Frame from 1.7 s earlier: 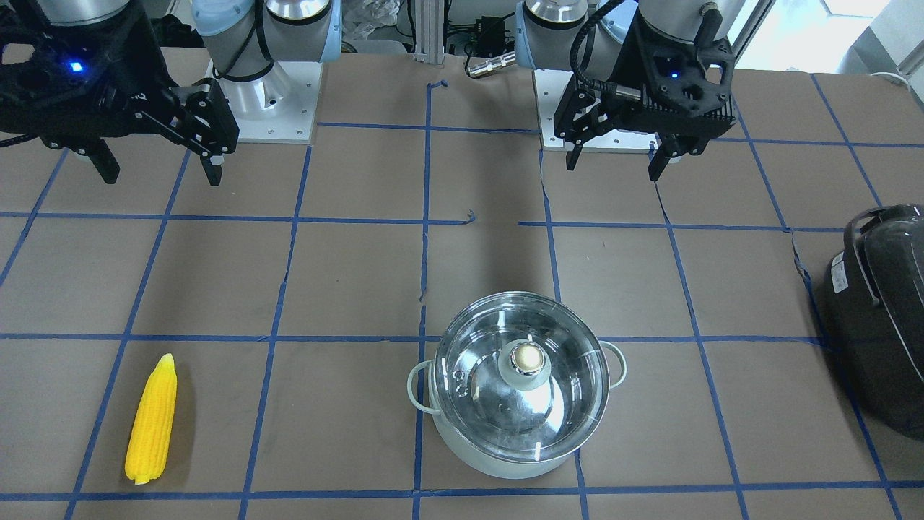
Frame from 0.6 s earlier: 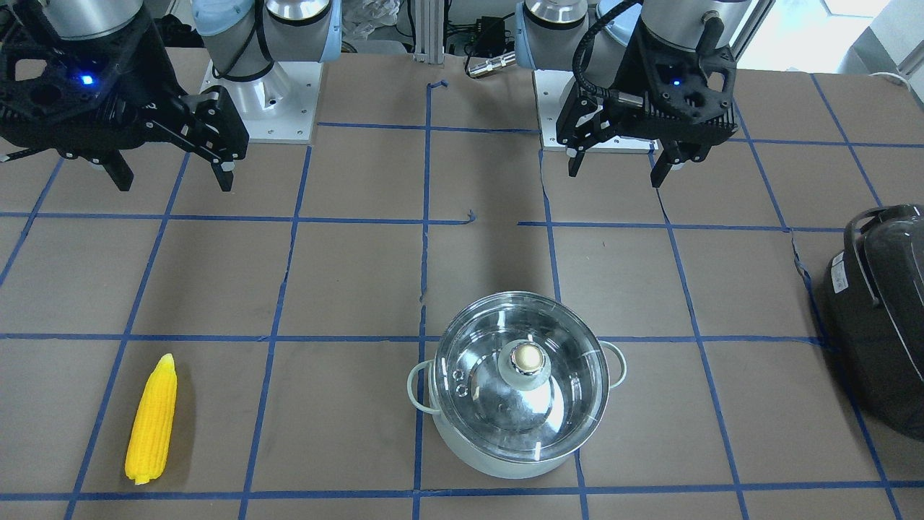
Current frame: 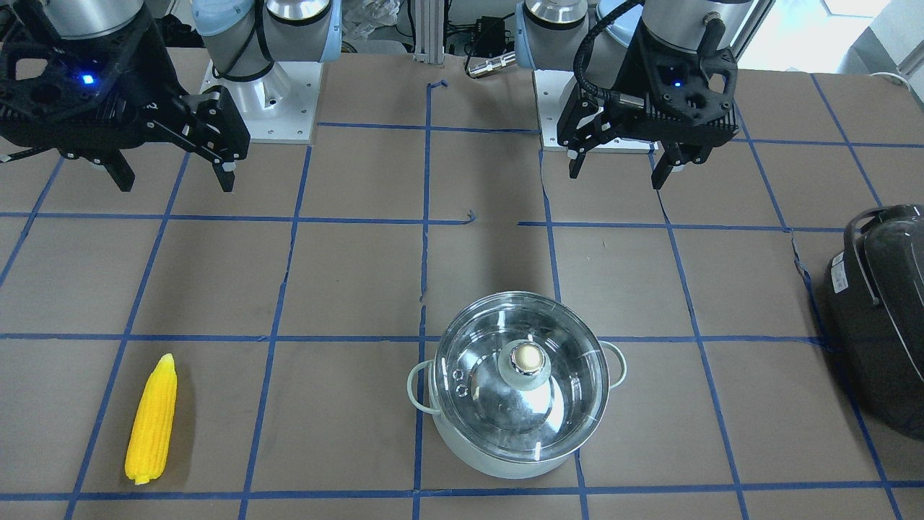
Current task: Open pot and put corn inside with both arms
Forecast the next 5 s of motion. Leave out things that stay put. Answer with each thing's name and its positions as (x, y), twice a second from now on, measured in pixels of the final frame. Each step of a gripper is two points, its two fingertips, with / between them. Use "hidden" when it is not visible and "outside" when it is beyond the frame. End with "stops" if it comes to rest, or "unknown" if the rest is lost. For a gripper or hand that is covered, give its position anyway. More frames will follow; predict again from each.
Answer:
robot's left gripper: (651, 184)/(576, 174) (653, 184)/(578, 175) (654, 185)/(579, 175) (653, 185)/(578, 175) (652, 185)/(577, 175) (647, 185)/(573, 174) (646, 187)/(572, 176) (643, 198)/(569, 188) (648, 198)/(574, 188) (650, 198)/(576, 188) (650, 250)/(576, 241)
robot's right gripper: (232, 185)/(140, 185) (237, 187)/(147, 188) (235, 190)/(145, 189) (230, 197)/(138, 195) (223, 201)/(132, 199) (211, 209)/(119, 206) (209, 215)/(116, 212) (211, 213)/(119, 211) (214, 222)/(123, 220) (207, 291)/(123, 287) (187, 377)/(112, 372)

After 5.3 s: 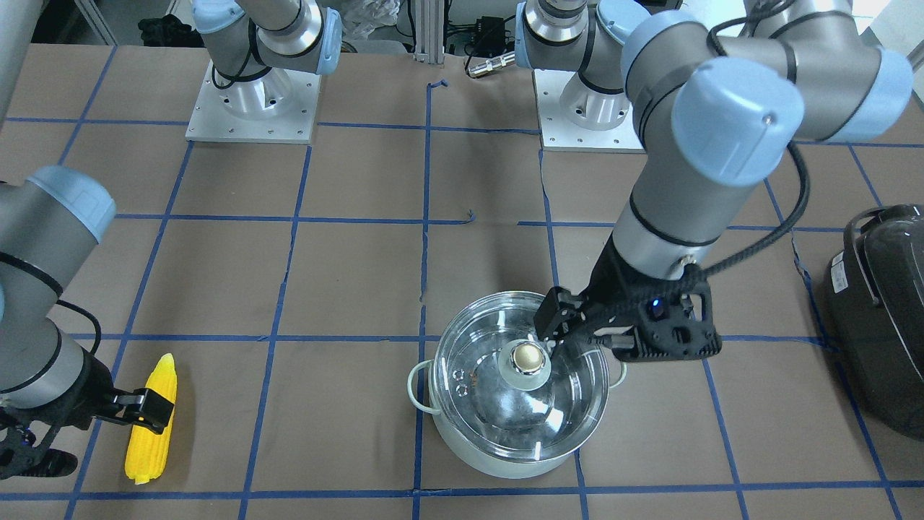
yellow corn cob: (152, 419) (152, 419) (151, 419) (151, 419) (147, 417) (169, 406) (302, 374) (416, 348) (479, 339) (509, 349) (516, 374)
glass pot lid with knob: (521, 374) (521, 374) (521, 374) (521, 374) (538, 374) (593, 373) (674, 372) (729, 370) (712, 364) (705, 361) (705, 361)
robot's left gripper: (625, 342)/(553, 343) (545, 392)/(479, 396) (548, 379)/(482, 378) (549, 359)/(494, 359) (546, 365)/(510, 366) (634, 353)/(594, 352) (769, 361)/(734, 356) (744, 361)/(715, 357) (732, 347)/(697, 342) (761, 281)/(701, 272) (704, 188)/(632, 186)
robot's right gripper: (163, 423)/(94, 419) (169, 440)/(107, 437) (179, 435)/(122, 433) (180, 434)/(133, 437) (165, 434)/(137, 439) (156, 425)/(134, 428) (277, 388)/(254, 390) (445, 339)/(421, 340) (514, 327)/(491, 327) (526, 352)/(502, 350) (548, 369)/(495, 362)

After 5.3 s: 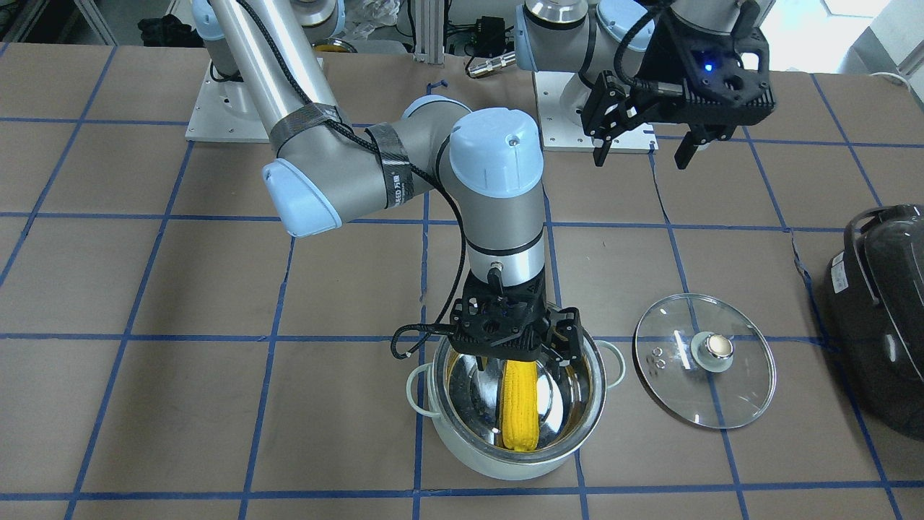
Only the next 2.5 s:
robot's right gripper: (551, 371)/(484, 363) (467, 368)/(396, 365) (314, 324)/(236, 323) (258, 220)/(175, 218) (258, 172)/(174, 175) (264, 167)/(181, 171)

